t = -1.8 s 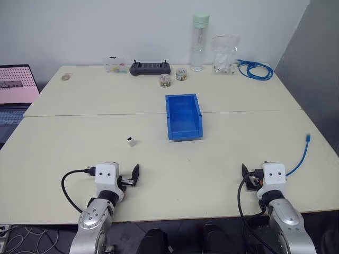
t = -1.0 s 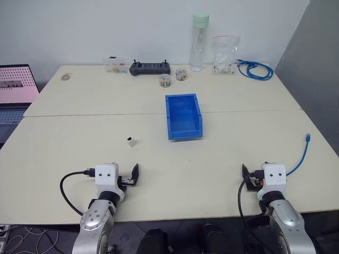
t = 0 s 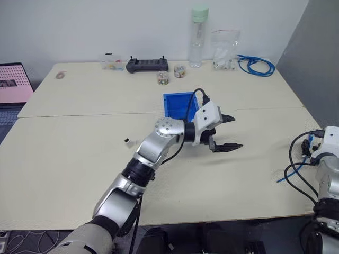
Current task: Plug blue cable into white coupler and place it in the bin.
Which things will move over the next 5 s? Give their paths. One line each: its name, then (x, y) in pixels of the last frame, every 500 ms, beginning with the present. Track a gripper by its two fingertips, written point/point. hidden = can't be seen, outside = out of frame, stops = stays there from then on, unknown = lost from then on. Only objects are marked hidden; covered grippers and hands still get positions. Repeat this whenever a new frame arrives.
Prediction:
short blue network cable: (301, 162) (301, 162) (302, 162) (271, 167) (225, 174) (207, 176) (206, 176) (207, 176) (208, 175) (209, 172) (221, 161)
white coupler: (129, 143) (131, 142) (132, 141) (128, 142) (129, 141) (131, 140) (131, 140) (133, 140) (135, 139) (134, 140) (131, 141)
left gripper: (236, 119)/(244, 145) (243, 125)/(249, 151) (247, 128)/(252, 154) (210, 134)/(218, 159) (154, 168)/(172, 184) (135, 180)/(156, 194) (144, 170)/(158, 190) (160, 168)/(164, 190) (167, 168)/(169, 183) (167, 172)/(169, 180) (179, 174)/(181, 177)
right gripper: (305, 140)/(323, 139) (306, 140)/(320, 140) (307, 142)/(316, 141) (256, 145)/(259, 143) (193, 163)/(194, 160) (180, 177)/(180, 168) (191, 187)/(193, 168) (202, 196)/(209, 174) (206, 191)/(216, 170) (204, 190)/(215, 170) (199, 188)/(207, 176)

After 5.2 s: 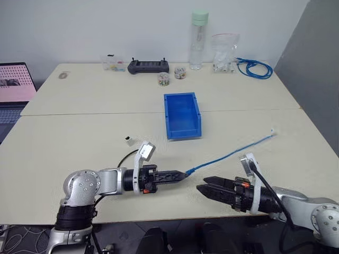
short blue network cable: (230, 155) (236, 158) (233, 159) (237, 149) (242, 140) (247, 132) (251, 124) (252, 126) (253, 127) (240, 124) (221, 134)
white coupler: (129, 141) (130, 141) (129, 141) (129, 141) hidden hidden hidden hidden hidden (178, 183) (192, 176)
left gripper: (186, 174)/(189, 176) (187, 179)/(189, 183) (192, 178)/(193, 180) (190, 182)/(193, 184) (169, 174)/(176, 179) (143, 157)/(157, 156) (123, 142)/(142, 136) (127, 142)/(140, 138) (129, 142)/(136, 139) (184, 180)/(186, 189) (197, 171)/(200, 183)
right gripper: (196, 187)/(203, 179) (185, 178)/(191, 173) (186, 170)/(190, 168) (188, 168)/(191, 167) (194, 160)/(196, 158) (199, 151)/(201, 150) (204, 144)/(206, 143) (204, 146)/(206, 144) (204, 147)/(207, 145) (195, 159)/(197, 156) (191, 169)/(192, 165)

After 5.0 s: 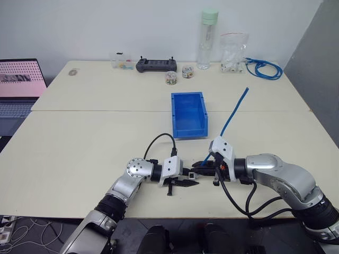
short blue network cable: (221, 134) (218, 134) (214, 134) (210, 135) (203, 139) (198, 139) (195, 141) (195, 140) (221, 88) (217, 63) (206, 72)
white coupler: (192, 176) (191, 175) (190, 175) (189, 175) (188, 175) (188, 173) (188, 173) (187, 172) (186, 138) (184, 108) (179, 117)
left gripper: (197, 171)/(200, 183) (196, 171)/(199, 183) (195, 171)/(198, 183) (194, 171)/(197, 182) (193, 171)/(196, 182) (193, 169)/(196, 179) (193, 168)/(195, 178) (191, 162)/(195, 177) (177, 140)/(189, 162) (149, 131)/(171, 138) (146, 126)/(169, 131)
right gripper: (191, 169)/(192, 165) (188, 169)/(189, 165) (186, 169)/(186, 165) (184, 170)/(184, 165) (182, 170)/(182, 165) (181, 168)/(181, 163) (180, 168)/(180, 163) (178, 166)/(178, 162) (184, 127)/(185, 124) (185, 94)/(186, 92) (183, 95)/(185, 92)

